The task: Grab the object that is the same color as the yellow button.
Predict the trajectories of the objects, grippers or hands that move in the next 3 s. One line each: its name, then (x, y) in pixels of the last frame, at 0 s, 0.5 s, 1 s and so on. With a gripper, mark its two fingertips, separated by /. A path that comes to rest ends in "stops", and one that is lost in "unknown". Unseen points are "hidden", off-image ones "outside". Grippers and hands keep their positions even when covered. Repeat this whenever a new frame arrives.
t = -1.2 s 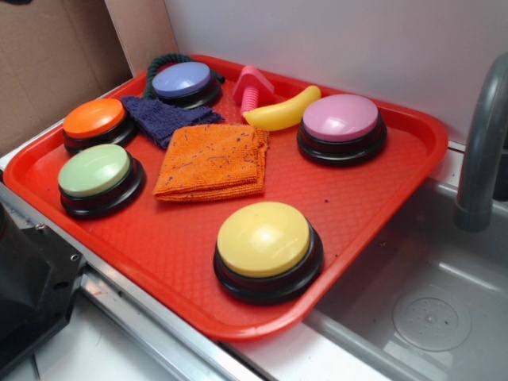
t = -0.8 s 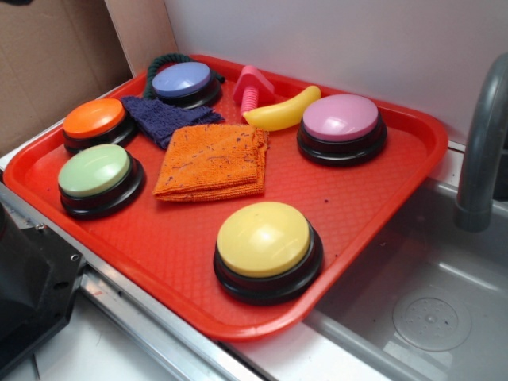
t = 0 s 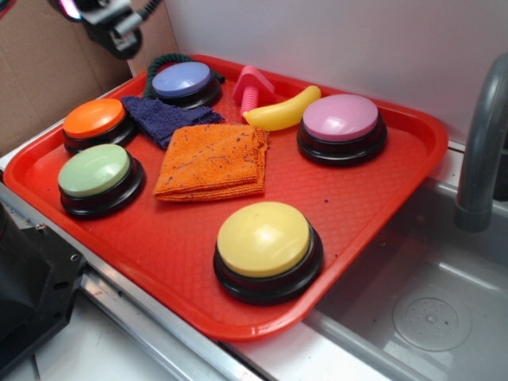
yellow toy banana: (284, 112) (284, 112) (284, 112) (284, 112) (286, 111) (283, 109) (265, 110)
robot's right gripper: (89, 18)/(128, 44) (177, 47)/(205, 81) (234, 81)/(246, 119) (275, 100)/(278, 139) (282, 105)/(282, 138) (278, 110)/(280, 133) (238, 90)/(248, 112)

